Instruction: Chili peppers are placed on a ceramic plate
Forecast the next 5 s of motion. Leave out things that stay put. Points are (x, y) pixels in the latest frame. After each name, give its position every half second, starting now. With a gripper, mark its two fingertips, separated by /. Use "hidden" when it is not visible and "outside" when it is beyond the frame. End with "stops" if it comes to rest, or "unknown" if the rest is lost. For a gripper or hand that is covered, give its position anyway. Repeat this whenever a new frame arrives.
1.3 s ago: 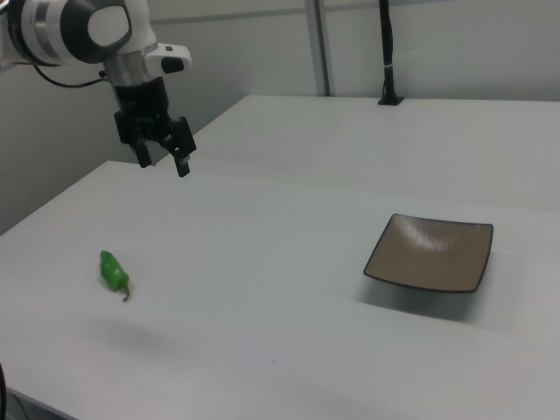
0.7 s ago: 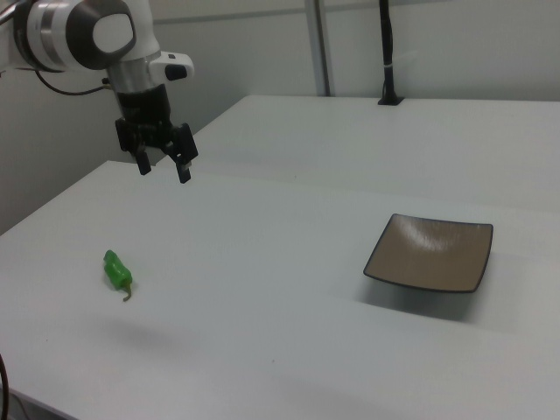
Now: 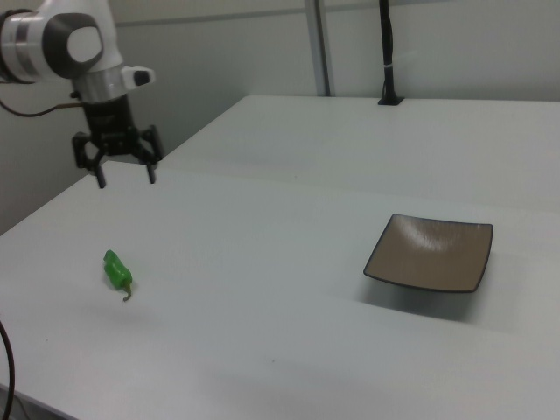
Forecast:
green chili pepper: (117, 272) (117, 272) (117, 272) (117, 272) (117, 272) (117, 272) (116, 273) (125, 257) (140, 231) (155, 205) (207, 200)
gripper: (152, 183)/(107, 187) (127, 212)/(83, 218) (127, 237)/(86, 243) (123, 253)/(84, 261) (130, 260)/(95, 270) (128, 265)/(101, 273) (124, 267)/(107, 272) (121, 266)/(105, 271) (128, 239)/(111, 244) (153, 203)/(135, 206) (219, 190)/(200, 190)

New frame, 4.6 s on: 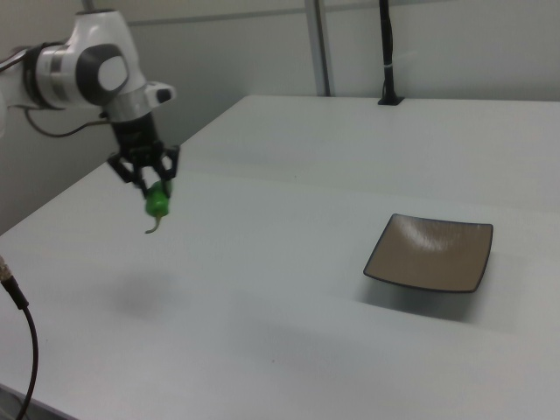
green chili pepper: (157, 200) (219, 200) (302, 204) (367, 223) (415, 239) (418, 243) (420, 247) (421, 251) stops
gripper: (166, 197)/(147, 199) (231, 192)/(212, 192) (312, 199)/(293, 199) (393, 211)/(374, 210) (431, 231)/(411, 230) (437, 234)/(418, 232) (433, 239)/(414, 237) (434, 245)/(415, 243) (438, 246)/(410, 241) (443, 227)/(402, 221) (368, 179)/(324, 173)

